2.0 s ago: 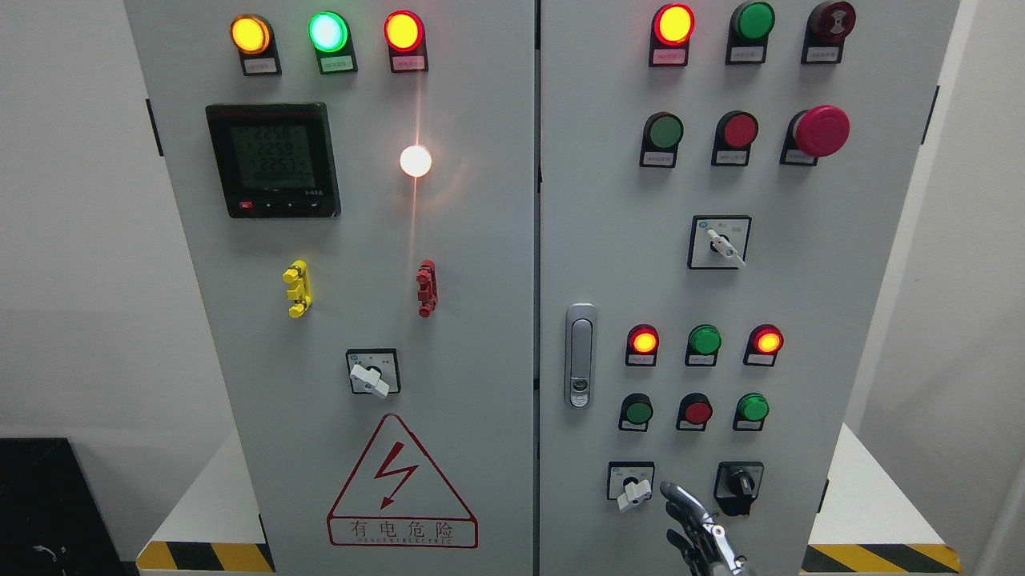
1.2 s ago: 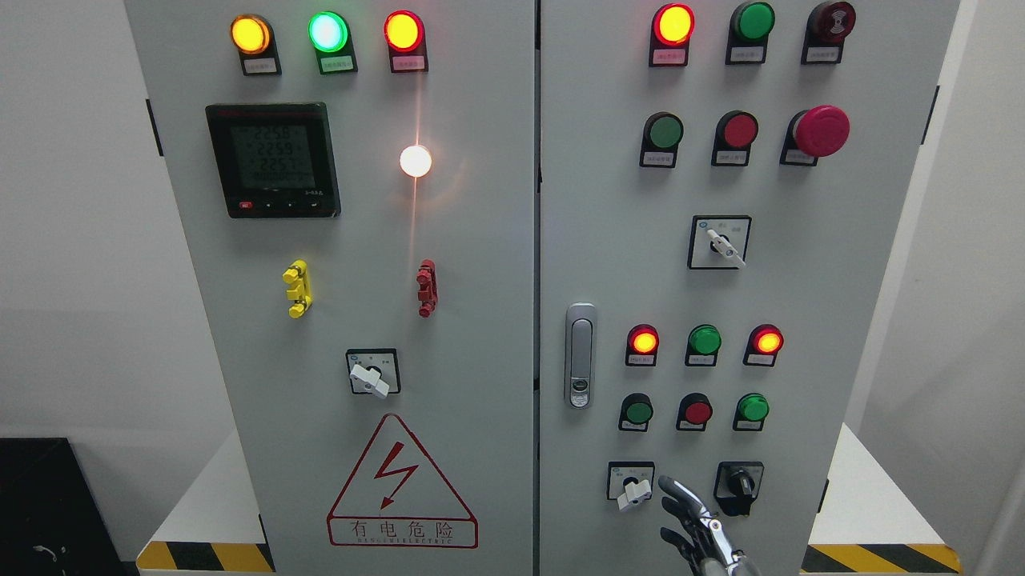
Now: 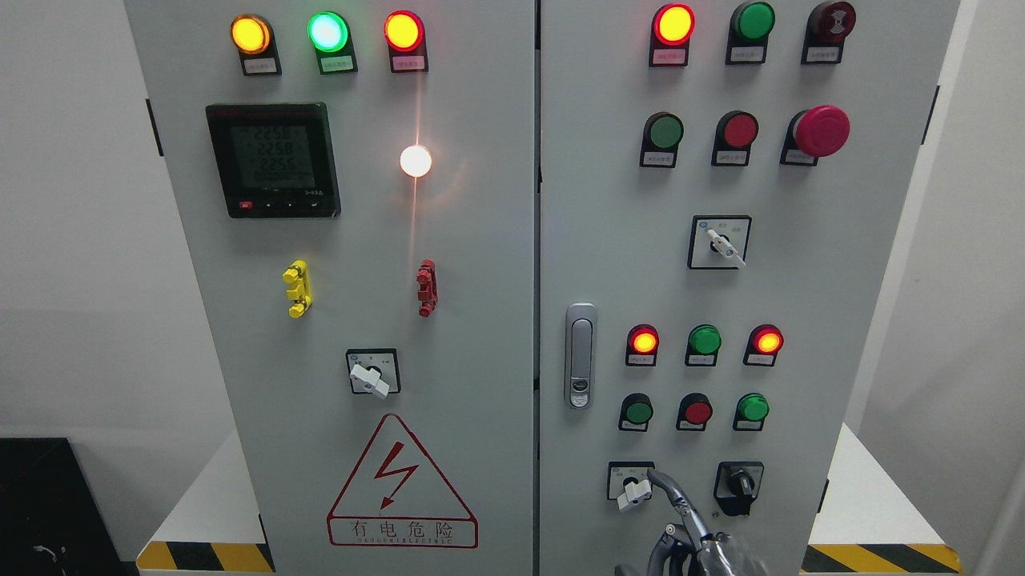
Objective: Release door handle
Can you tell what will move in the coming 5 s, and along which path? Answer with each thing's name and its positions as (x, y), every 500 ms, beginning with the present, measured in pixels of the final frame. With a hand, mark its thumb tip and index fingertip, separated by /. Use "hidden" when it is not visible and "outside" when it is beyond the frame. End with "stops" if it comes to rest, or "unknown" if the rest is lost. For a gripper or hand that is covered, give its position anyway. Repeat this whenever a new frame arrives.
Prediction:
right robot hand: (620, 568)/(650, 472) (618, 556)/(650, 457) (612, 542)/(643, 441) (601, 526)/(625, 424) (570, 511)/(593, 412) (554, 502)/(579, 405) (547, 497)/(577, 402) (545, 490)/(576, 398) (544, 482)/(575, 393) (545, 474)/(576, 387) (546, 469)/(577, 383)

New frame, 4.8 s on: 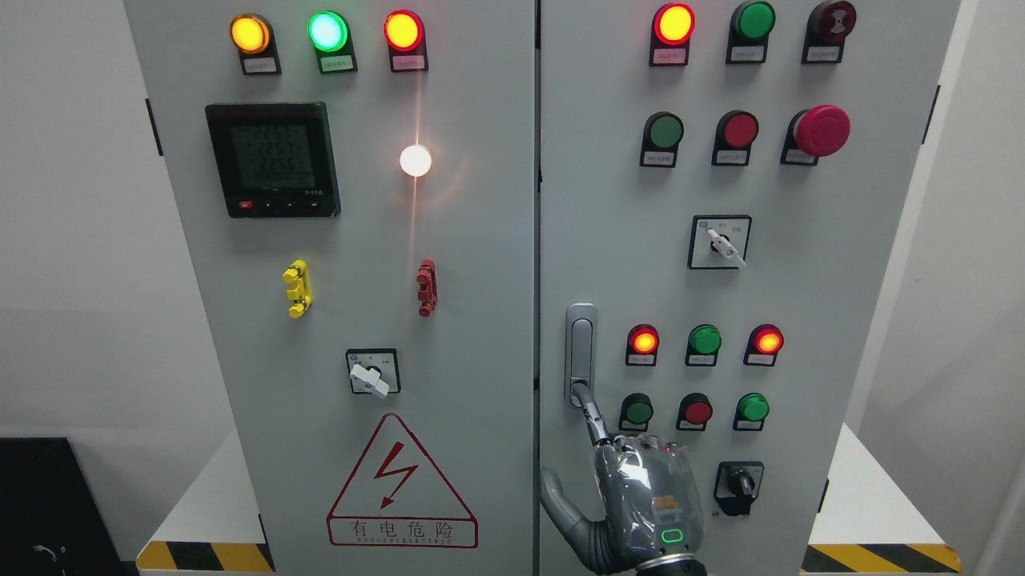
right robot hand: (546, 470)/(577, 384) (546, 467)/(577, 382) (546, 475)/(577, 388) (548, 481)/(577, 391) (547, 484)/(577, 393) (546, 488)/(578, 395) (548, 493)/(575, 402) (549, 494)/(575, 403) (548, 493)/(576, 403) (548, 490)/(577, 403) (560, 480)/(586, 428)

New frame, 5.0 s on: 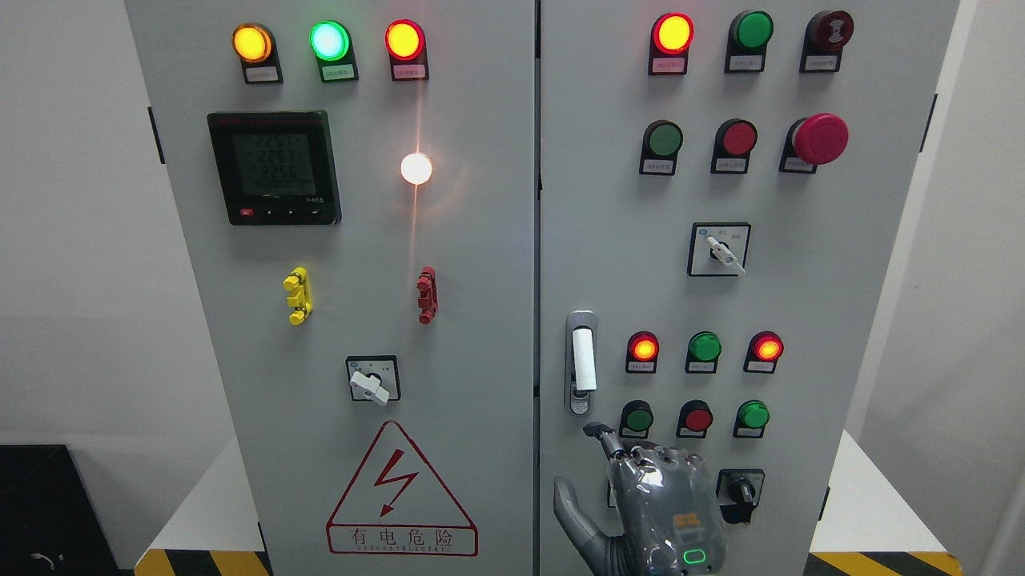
right robot hand: (561, 480)/(586, 429) (577, 482)/(610, 459) (584, 497)/(630, 497) (586, 495)/(643, 511) (579, 465)/(641, 487) (565, 438)/(626, 460) (554, 416)/(613, 439) (553, 405)/(611, 429) (554, 399)/(611, 424) (556, 394)/(613, 421) (560, 390)/(613, 418)

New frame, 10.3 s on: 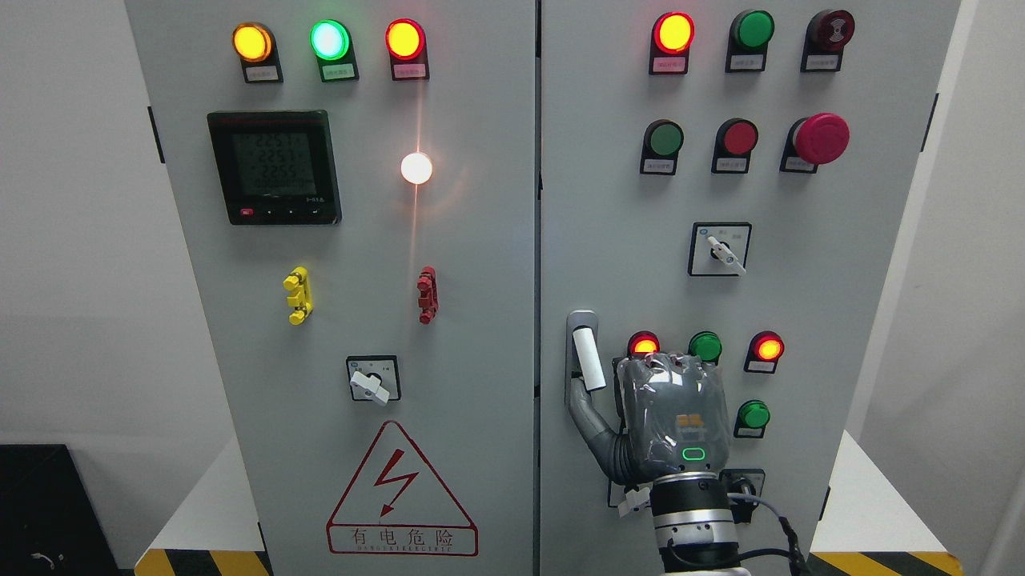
right robot hand: (575, 379)/(623, 416) (578, 379)/(626, 417) (581, 379)/(628, 418) (583, 379)/(629, 417) (587, 378)/(633, 416) (589, 377)/(635, 415) (591, 375)/(637, 414) (595, 374)/(640, 413) stops

